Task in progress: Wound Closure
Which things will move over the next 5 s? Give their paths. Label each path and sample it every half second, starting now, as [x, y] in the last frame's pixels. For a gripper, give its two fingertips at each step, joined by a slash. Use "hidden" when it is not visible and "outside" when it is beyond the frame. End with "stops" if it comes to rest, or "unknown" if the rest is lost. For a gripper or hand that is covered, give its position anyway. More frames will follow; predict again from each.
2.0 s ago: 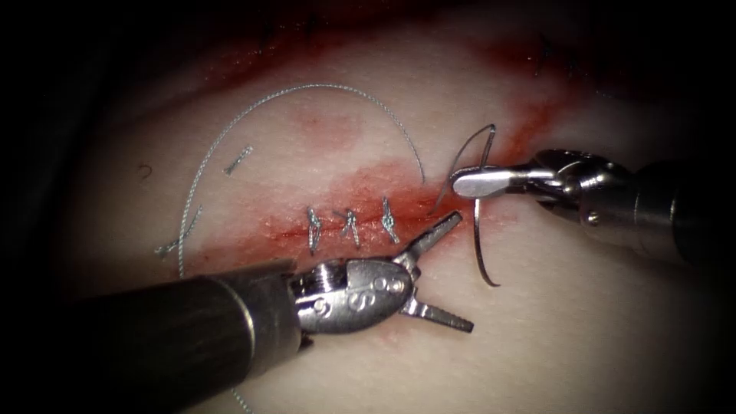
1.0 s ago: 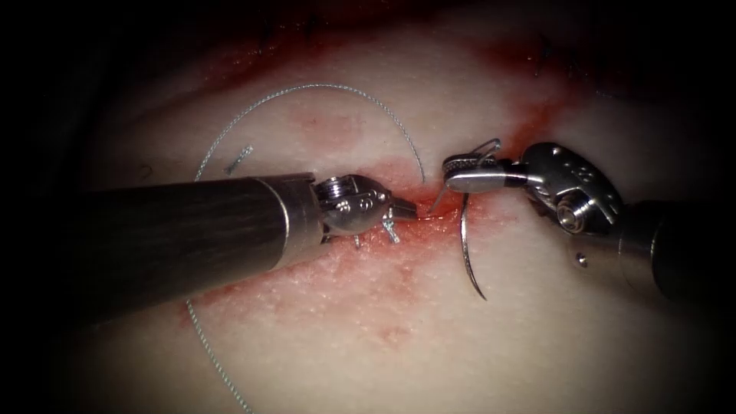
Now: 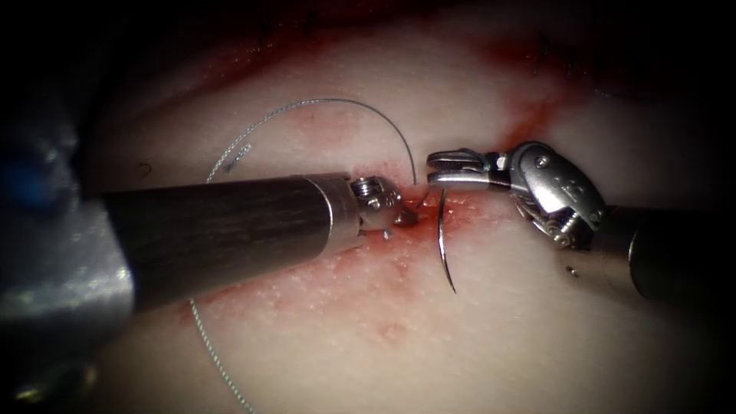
curved suture needle: [444, 225] [445, 182] [427, 175] [422, 188] [419, 201] [419, 194] [414, 206] [413, 223] [420, 212] [427, 202] [428, 197]
blue-green suture thread: [283, 186] [281, 190] [278, 191] [277, 190] [276, 189] [276, 190] [274, 190] [272, 187] [269, 181] [265, 176] [263, 175]
left gripper: [416, 215]/[414, 222] [406, 227]/[404, 232] [408, 226]/[405, 235] [407, 222]/[403, 238] [405, 220]/[400, 239] [404, 220]/[400, 240] [402, 217]/[399, 240] [403, 223]/[401, 252] [410, 245]/[413, 282] [417, 261]/[423, 305] [423, 254]/[429, 293]
right gripper: [428, 159]/[428, 178] [435, 127]/[431, 145] [420, 125]/[415, 144] [418, 139]/[413, 156] [416, 155]/[412, 172] [418, 148]/[413, 165] [409, 166]/[403, 182] [400, 193]/[395, 208] [407, 184]/[403, 201] [412, 176]/[409, 193] [411, 169]/[409, 186]

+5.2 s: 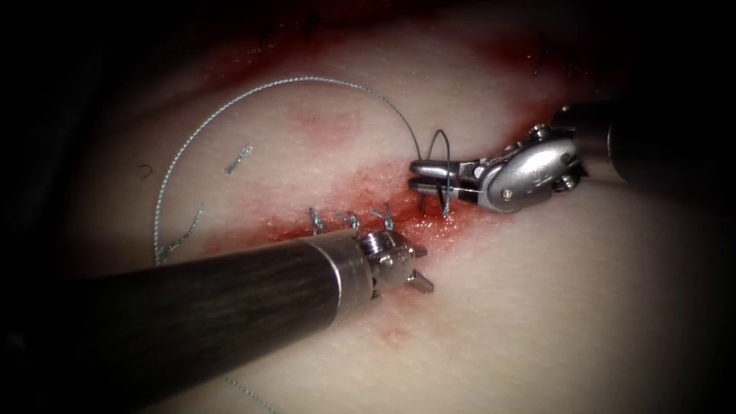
curved suture needle: [428, 194] [425, 192] [422, 202] [423, 205] [420, 210] [420, 216] [422, 224] [424, 241] [434, 271] [423, 232] [419, 221]
blue-green suture thread: [262, 175] [259, 182] [258, 184] [260, 184] [260, 190] [259, 195] [259, 198] [260, 199] [262, 201] [264, 192] [264, 189]
left gripper: [425, 252]/[431, 289] [421, 267]/[427, 304] [419, 277]/[424, 314] [425, 278]/[431, 314] [424, 280]/[430, 316] [422, 282]/[427, 319] [419, 287]/[424, 323] [416, 291]/[422, 327] [405, 294]/[409, 329] [418, 272]/[421, 317] [437, 245]/[444, 289]
right gripper: [411, 167]/[409, 183] [412, 156]/[411, 174] [406, 167]/[406, 183] [403, 167]/[404, 184] [394, 167]/[396, 183] [390, 171]/[393, 186] [393, 183]/[396, 196] [397, 212]/[400, 222] [407, 240]/[409, 251] [472, 189]/[483, 214] [475, 188]/[487, 218]

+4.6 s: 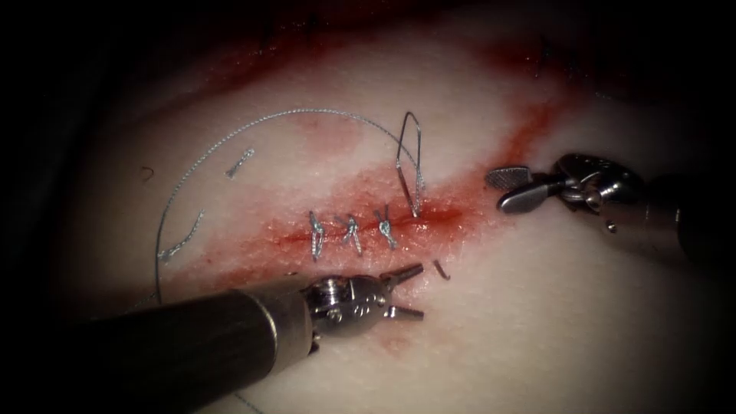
curved suture needle: [421, 224] [419, 221] [419, 220] [424, 251] [424, 294] [394, 341] [372, 366] [320, 281] [258, 222] [194, 200] [151, 183]
blue-green suture thread: [265, 190] [263, 189] [263, 189] [267, 185] [271, 170] [275, 172] [282, 178] [303, 179] [305, 160] [292, 129] [285, 116]
short thread offcut: [184, 239] [183, 238] [183, 238] [183, 239] [182, 237] [182, 237] [182, 237] [170, 215] [164, 204] stops
left gripper: [421, 268]/[423, 315] [440, 239]/[450, 283] [453, 247]/[459, 263] [458, 274]/[462, 290] [452, 305]/[453, 323] [417, 353]/[415, 374] [397, 382]/[395, 404] [331, 309]/[334, 331] [259, 254]/[265, 276] [194, 226]/[199, 249] [152, 205]/[157, 227]
right gripper: [485, 178]/[498, 207] [473, 191]/[484, 221] [476, 194]/[476, 204] [476, 201]/[480, 224] [470, 226]/[482, 278] [440, 232]/[452, 290] [421, 245]/[424, 265] [402, 317]/[402, 329] [407, 320]/[408, 346] [429, 269]/[430, 316] [436, 249]/[438, 311]

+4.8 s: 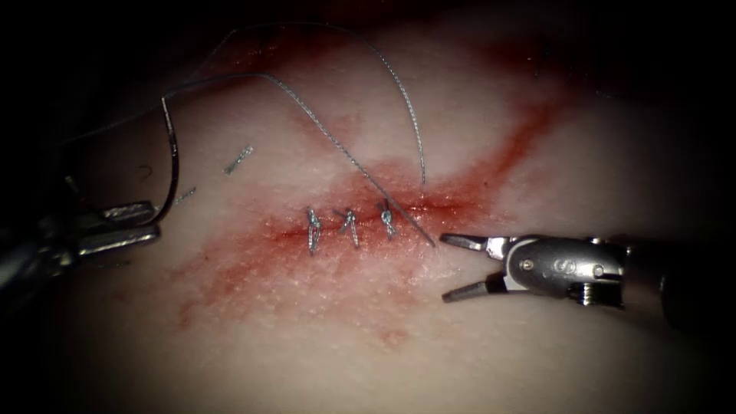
curved suture needle: [155, 186] [146, 177] [136, 168] [127, 159] [124, 152] [124, 147] [130, 153] [131, 153] [124, 144] [117, 135] [112, 128]
blue-green suture thread: [284, 110] [287, 124] [291, 137] [294, 151] [294, 140] [298, 145] [314, 200] [308, 215] [293, 213] [278, 212] [267, 216]
left gripper: [154, 209]/[160, 232] [148, 198]/[154, 218] [142, 186]/[148, 205] [136, 175]/[141, 191] [135, 168]/[141, 183] [136, 163]/[143, 178] [144, 165]/[151, 181] [144, 166]/[150, 182] [138, 160]/[144, 175] [131, 155]/[137, 169] [127, 151]/[132, 163]
right gripper: [442, 238]/[443, 298] [428, 266]/[430, 330] [414, 293]/[417, 362] [400, 321]/[404, 394] [412, 279]/[413, 317] [417, 270]/[416, 281] [390, 380]/[389, 390] [363, 405]/[363, 407] [383, 366]/[382, 371] [403, 327]/[402, 335] [415, 311]/[414, 321]

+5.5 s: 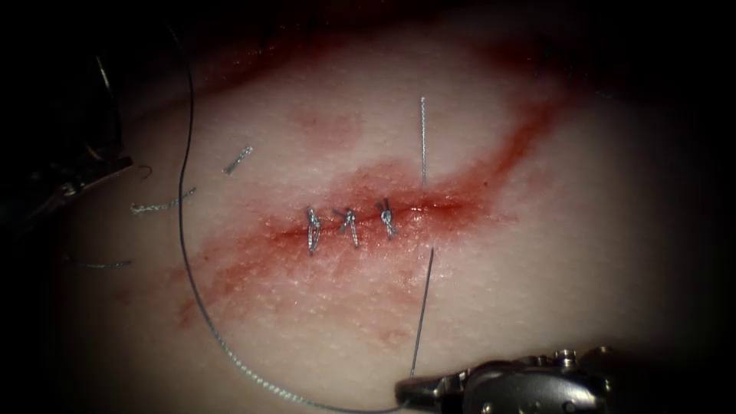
curved suture needle: [112, 128] [112, 128] [112, 128] [113, 129] [115, 129] [118, 130] [124, 131] [151, 143] [150, 236] [138, 293] [138, 293]
blue-green suture thread: [274, 243] [265, 251] [265, 251] [265, 251] [267, 248] [270, 244] [273, 240] [286, 238] [290, 247] [287, 253] [287, 253]
left gripper: [127, 151]/[132, 163] [127, 151]/[132, 163] [127, 151]/[132, 163] [128, 152]/[133, 164] [130, 152]/[136, 164] [132, 152]/[139, 164] [138, 154]/[145, 168] [163, 170]/[172, 187] [133, 198]/[165, 270] [100, 184]/[144, 289] [108, 148]/[141, 249]
right gripper: [397, 386]/[398, 399] [478, 306]/[482, 378] [471, 170]/[467, 225] [435, 140]/[425, 183] [419, 137]/[414, 161] [407, 133]/[405, 142] [408, 127]/[407, 136] [425, 105]/[419, 139] [458, 108]/[451, 163] [467, 125]/[463, 183] [459, 135]/[457, 193]

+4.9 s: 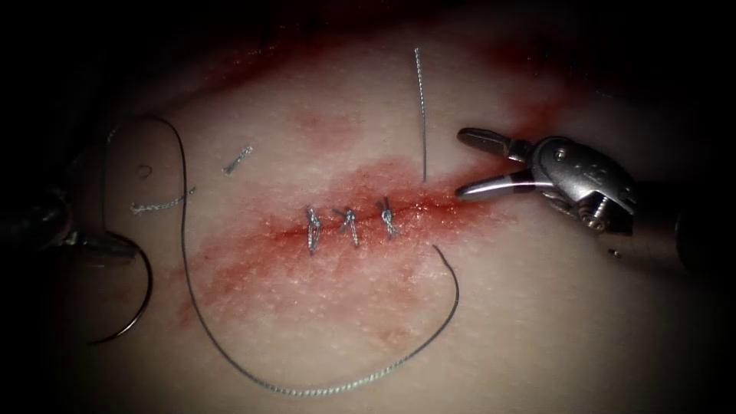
curved suture needle: [138, 293] [138, 293] [138, 293] [139, 293] [145, 293] [160, 292] [160, 292] [160, 292] [159, 292] hidden [161, 285]
blue-green suture thread: [287, 253] [287, 253] [287, 253] [287, 249] [298, 233] [346, 214] [367, 199] [375, 189] [379, 172] [380, 173] [382, 178]
short thread offcut: [164, 204] [164, 204] [164, 204] [164, 204] [167, 204] [178, 205] [178, 205] hidden hidden [214, 197] hidden
left gripper: [98, 149]/[136, 252] [150, 143]/[163, 237] [194, 166]/[188, 247] [203, 185]/[201, 210] [203, 178]/[204, 189] [278, 136]/[281, 151] [328, 119]/[333, 133] [343, 140]/[349, 153] [351, 178]/[358, 189] [358, 179]/[365, 192] [354, 151]/[361, 167]
right gripper: [459, 135]/[457, 193] [460, 135]/[458, 193] [460, 135]/[459, 194] [459, 140]/[459, 199] [440, 166]/[444, 216] [375, 220]/[377, 232] [326, 232]/[328, 246] [306, 182]/[304, 208] [348, 101]/[335, 153] [388, 111]/[374, 176] [377, 168]/[377, 232]

